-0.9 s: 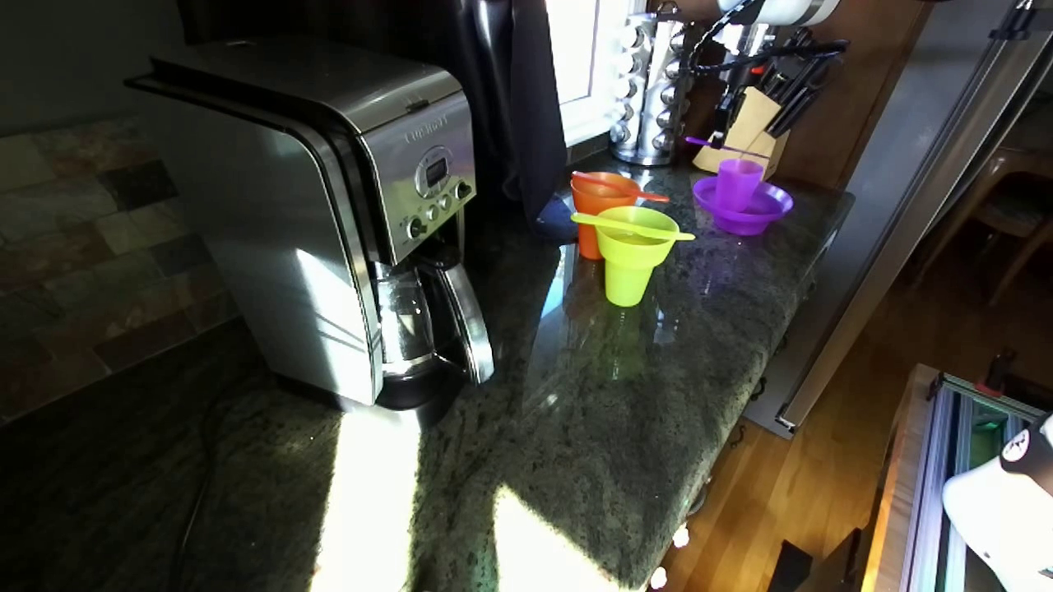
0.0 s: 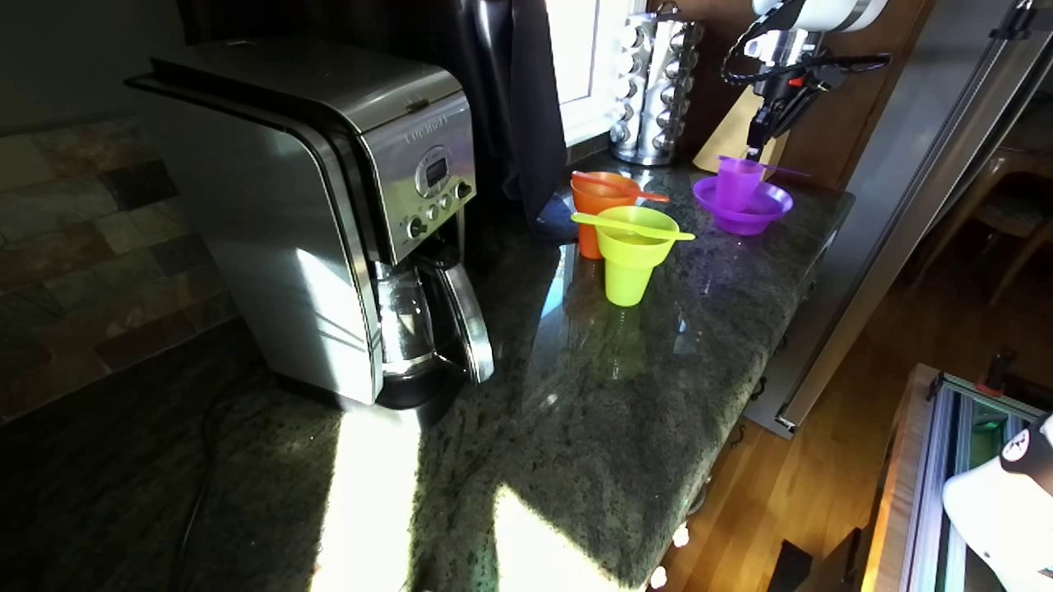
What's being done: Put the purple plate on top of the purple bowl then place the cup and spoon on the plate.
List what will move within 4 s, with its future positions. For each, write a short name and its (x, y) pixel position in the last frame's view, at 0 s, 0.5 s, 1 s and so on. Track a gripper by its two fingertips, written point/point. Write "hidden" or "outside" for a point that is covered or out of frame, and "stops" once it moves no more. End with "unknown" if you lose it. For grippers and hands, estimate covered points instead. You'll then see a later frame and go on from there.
purple plastic spoon: (762, 166) (759, 169) (756, 171) (751, 176) (748, 182) stops
gripper: (753, 164)/(751, 166) (754, 167)/(752, 169) (747, 168)/(745, 170) (744, 172)/(741, 174) (744, 172)/(740, 176) (753, 156)/(742, 166) (759, 139)/(744, 152) (768, 116)/(751, 127) (777, 109)/(761, 120)

